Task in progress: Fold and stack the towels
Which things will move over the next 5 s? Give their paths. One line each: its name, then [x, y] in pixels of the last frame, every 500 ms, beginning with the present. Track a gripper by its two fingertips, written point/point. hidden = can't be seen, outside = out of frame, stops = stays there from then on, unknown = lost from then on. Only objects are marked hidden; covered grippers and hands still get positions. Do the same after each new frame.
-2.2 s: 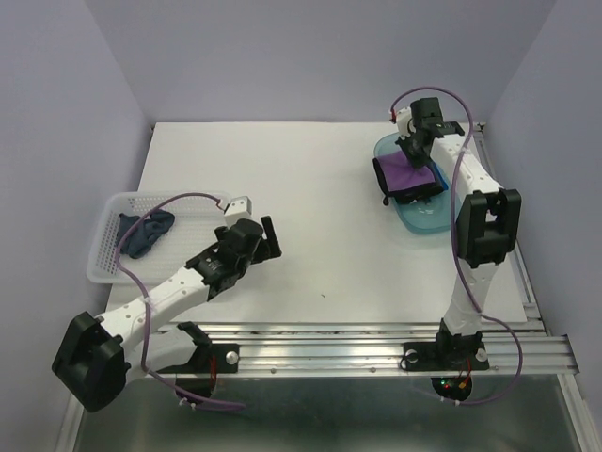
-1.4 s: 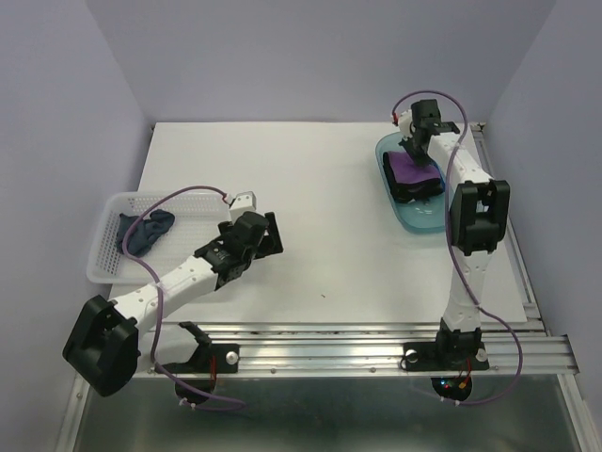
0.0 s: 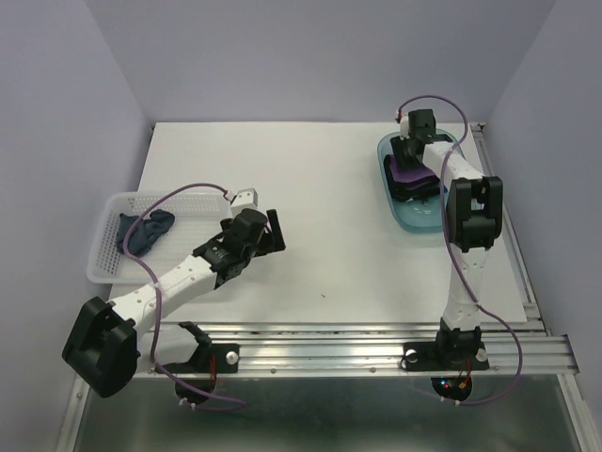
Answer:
dark blue-grey towel: [144, 233] [144, 233] [144, 233] [144, 233] [144, 233] [144, 233] [144, 233] [154, 227] [224, 184] [292, 176] [340, 221]
robot's left gripper: [251, 241]/[280, 236] [250, 240]/[280, 235] [248, 234]/[277, 228] [227, 219]/[257, 207] [149, 202]/[169, 176] [126, 229]/[141, 204] [128, 221]/[128, 221] [124, 209]/[124, 209] [163, 135]/[163, 135] [304, 123]/[304, 123] [272, 241]/[297, 234]
robot's right gripper: [403, 167]/[417, 163] [405, 158]/[429, 152] [399, 176]/[427, 173] [402, 174]/[431, 173] [418, 172]/[447, 183] [412, 178]/[439, 189] [409, 181]/[436, 192] [408, 180]/[435, 191] [412, 178]/[438, 187] [416, 181]/[442, 191] [386, 201]/[412, 207]

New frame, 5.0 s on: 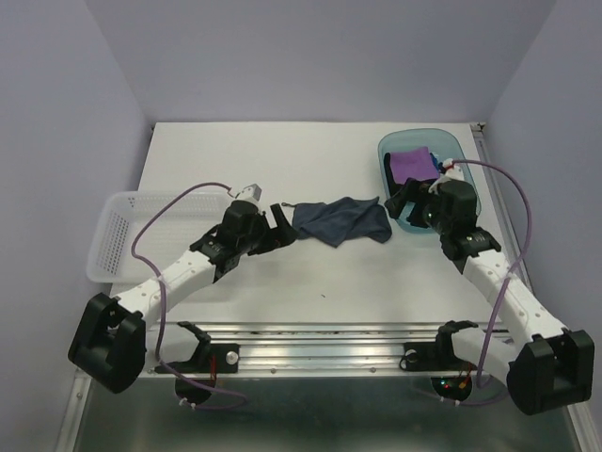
dark blue-grey towel: [340, 221] [340, 221] [340, 221] [340, 221] [340, 221] [340, 222] [340, 223] [339, 224] [335, 226] [319, 233] [313, 239]
robot's left gripper: [272, 241]/[297, 234] [283, 237]/[310, 230] [274, 217]/[298, 206] [279, 211]/[301, 201] [292, 202]/[295, 201] [289, 209]/[289, 209] [282, 225]/[282, 225] [282, 227]/[282, 227] [281, 230]/[281, 230] [282, 215]/[282, 215] [251, 191]/[251, 191]
robot's right gripper: [386, 201]/[412, 207] [372, 208]/[398, 214] [347, 224]/[374, 232] [346, 223]/[373, 232] [346, 226]/[373, 234] [335, 237]/[362, 242] [329, 250]/[350, 253] [330, 244]/[342, 246] [336, 243]/[336, 243] [337, 224]/[337, 224] [365, 212]/[365, 212]

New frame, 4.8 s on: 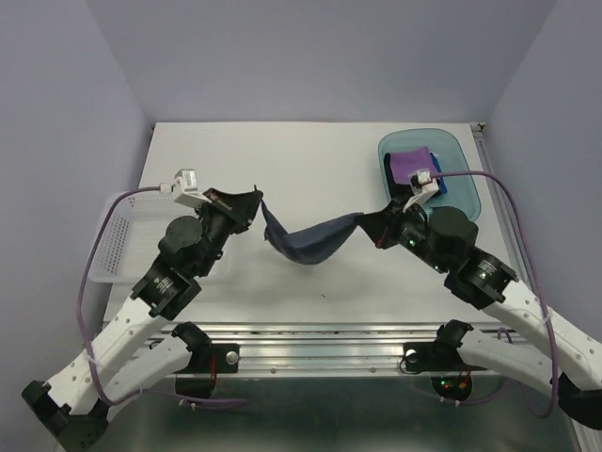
dark blue-grey towel: [309, 237] [319, 242] [321, 206] [321, 218] [322, 229] [321, 226] [321, 234] [321, 240] stops
robot's left gripper: [262, 192]/[262, 192] [250, 193]/[250, 193] [252, 187]/[252, 187] [259, 211]/[259, 211] [259, 192]/[259, 192] [264, 179]/[264, 179] [258, 208]/[258, 208] [262, 225]/[262, 225] [262, 235]/[262, 235] [264, 245]/[264, 245] [262, 247]/[273, 240]
robot's right gripper: [356, 215]/[356, 215] [370, 207]/[370, 207] [381, 195]/[381, 195] [376, 222]/[376, 222] [375, 206]/[375, 206] [367, 184]/[367, 184] [370, 202]/[370, 202] [370, 228]/[370, 228] [371, 240]/[371, 240] [370, 250]/[370, 250] [367, 251]/[376, 254]

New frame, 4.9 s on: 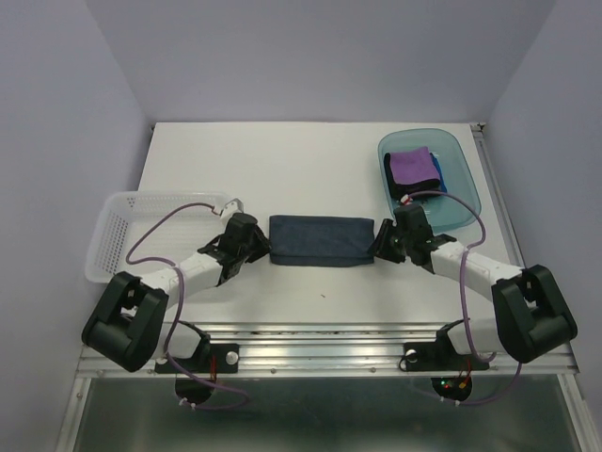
dark blue-grey towel: [322, 241] [322, 241] [322, 241] [325, 242] [333, 243] [330, 244] [319, 244] [313, 244] [312, 245] stops
robot's left gripper: [262, 247]/[270, 242] [262, 244]/[281, 236] [264, 240]/[281, 234] [273, 238]/[275, 237] [287, 241]/[287, 241] [291, 243]/[291, 243] [291, 243]/[291, 243] [290, 245]/[290, 245] [289, 245]/[290, 245] [289, 245]/[290, 245] [280, 248]/[288, 245]
robot's right gripper: [368, 251]/[375, 254] [371, 248]/[382, 251] [370, 243]/[380, 246] [371, 242]/[372, 242] [383, 242]/[383, 242] [373, 230]/[373, 230] [327, 230]/[327, 230] [302, 233]/[302, 233] [293, 236]/[293, 236] [287, 238]/[287, 238] [283, 238]/[290, 238]

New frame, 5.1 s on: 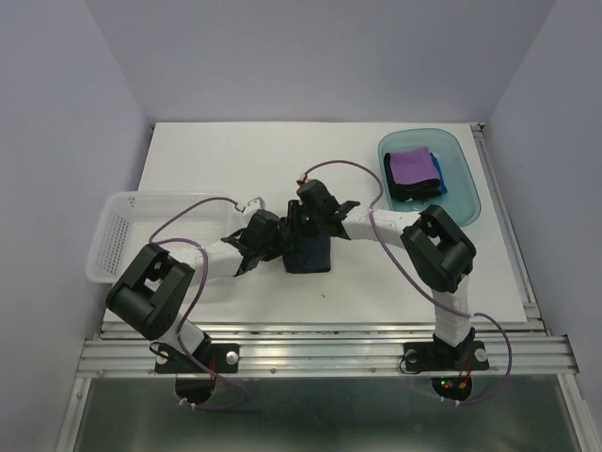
robot's left gripper: [279, 249]/[287, 245] [268, 255]/[284, 247] [261, 251]/[285, 240] [255, 245]/[280, 233] [249, 247]/[275, 234] [244, 246]/[270, 232] [240, 247]/[266, 234] [229, 243]/[255, 228] stops
robot's right gripper: [281, 238]/[290, 237] [275, 235]/[287, 235] [285, 240]/[302, 238] [281, 254]/[298, 251] [272, 262]/[289, 258] [266, 258]/[288, 251] [264, 260]/[285, 251] [260, 257]/[283, 246] [300, 226]/[324, 211] [297, 223]/[316, 204] [298, 223]/[313, 208]

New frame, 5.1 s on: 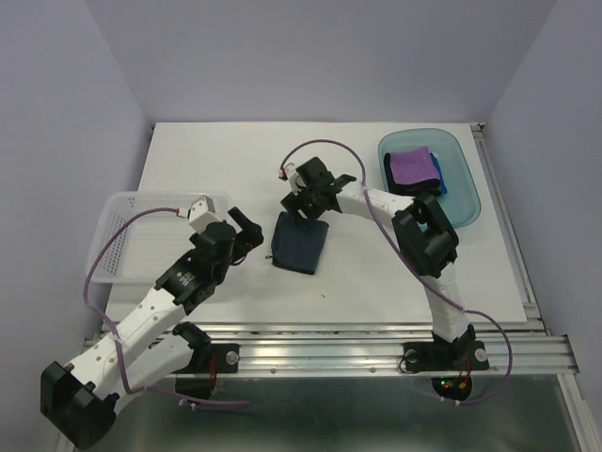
dark blue-grey towel: [299, 243] [302, 247] [309, 247] [330, 230] [363, 198] [382, 174] [394, 166] [405, 165] [408, 166] stops
robot's left gripper: [233, 242]/[258, 227] [231, 241]/[257, 226] [231, 241]/[257, 226] [229, 241]/[255, 225] [226, 240]/[252, 224] [225, 238]/[251, 222] [228, 232]/[254, 216] [230, 229]/[257, 213] stops
robot's right gripper: [297, 224]/[311, 210] [299, 231]/[312, 221] [315, 235]/[315, 235] [338, 209]/[338, 209] [374, 173]/[374, 173] [397, 144]/[397, 144] [413, 141]/[413, 141] [424, 144]/[424, 144] [428, 148]/[428, 148] [422, 157]/[435, 155] [425, 142]/[457, 144]

